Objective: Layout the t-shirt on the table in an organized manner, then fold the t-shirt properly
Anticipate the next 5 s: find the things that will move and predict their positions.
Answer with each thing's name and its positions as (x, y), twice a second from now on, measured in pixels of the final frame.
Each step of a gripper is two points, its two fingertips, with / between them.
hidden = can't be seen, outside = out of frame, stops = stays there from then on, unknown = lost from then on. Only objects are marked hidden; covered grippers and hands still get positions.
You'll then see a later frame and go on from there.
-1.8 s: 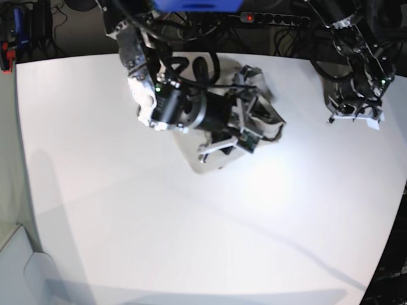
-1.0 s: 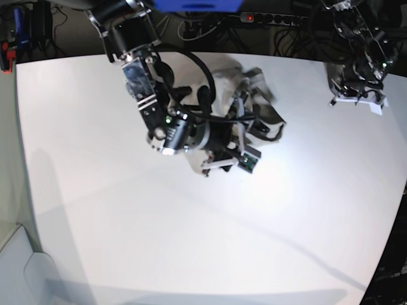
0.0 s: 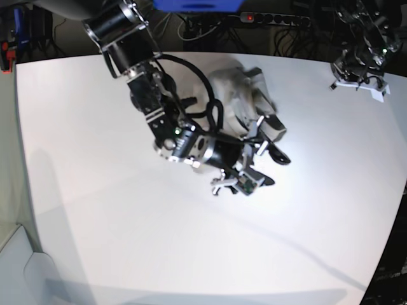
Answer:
grey t-shirt: (226, 118) (226, 118) (226, 118) (226, 118) (228, 119) (231, 121) (239, 122) stops
robot's left gripper: (339, 80)/(339, 80) (328, 94)/(328, 94) (321, 91)/(321, 91) (321, 89)/(321, 89) (321, 89)/(321, 89) (321, 89)/(321, 89) (321, 89)/(321, 89) (321, 89)/(321, 89) (321, 98)/(320, 98) (321, 93)/(321, 93) (321, 98)/(321, 98)
robot's right gripper: (287, 161)/(274, 180) (259, 113)/(246, 134) (258, 139)/(246, 158) (267, 127)/(257, 145) (264, 138)/(263, 140) (272, 153)/(271, 155) (283, 152)/(282, 154) (289, 149)/(281, 163) (220, 168)/(219, 169) (225, 156)/(225, 156) (220, 163)/(219, 164)

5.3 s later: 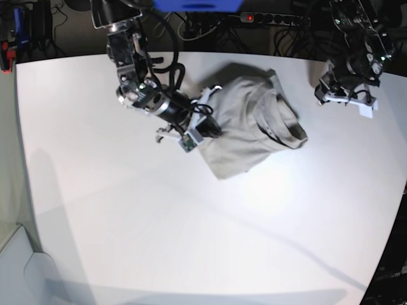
grey t-shirt: (242, 120) (242, 120) (242, 120) (239, 121) (233, 123) (227, 125) (226, 126) (226, 126) (226, 126) (215, 124) (209, 127)
robot's left gripper: (320, 99)/(320, 99) (320, 98)/(320, 98) (305, 109)/(305, 109) (287, 129)/(286, 129) (297, 141)/(297, 141) (305, 126)/(305, 126) (314, 128)/(300, 139) (294, 138)/(263, 145) (280, 138)/(249, 143) (242, 131)/(232, 132) (239, 140)/(234, 139)
robot's right gripper: (220, 134)/(219, 135) (220, 149)/(219, 150) (173, 156)/(172, 157) (178, 129)/(178, 130) (178, 118)/(177, 118) (180, 117)/(179, 118) (169, 121)/(168, 121) (170, 121)/(169, 121) (167, 123)/(166, 123) (167, 125)/(166, 125) (132, 138)/(131, 138)

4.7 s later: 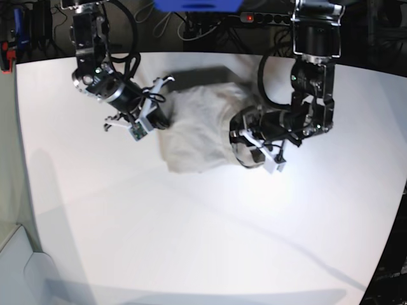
grey t-shirt: (210, 123) (208, 130) (186, 144) (182, 142) (183, 144) (187, 146) (188, 152) stops
robot's left gripper: (236, 131)/(230, 132) (236, 153)/(231, 150) (196, 176)/(194, 170) (177, 164)/(179, 158) (175, 167)/(179, 159) (177, 210)/(185, 174) (185, 239)/(186, 200) (323, 253)/(293, 226) (353, 153)/(353, 153) (355, 67)/(355, 67) (306, 4)/(306, 4)
robot's right gripper: (167, 127)/(166, 127) (114, 147)/(114, 147) (82, 139)/(81, 139) (58, 132)/(57, 132) (58, 129)/(57, 129) (61, 127)/(60, 127) (65, 129)/(64, 129) (53, 124)/(53, 124) (19, 83)/(19, 83) (21, 31)/(20, 31) outside

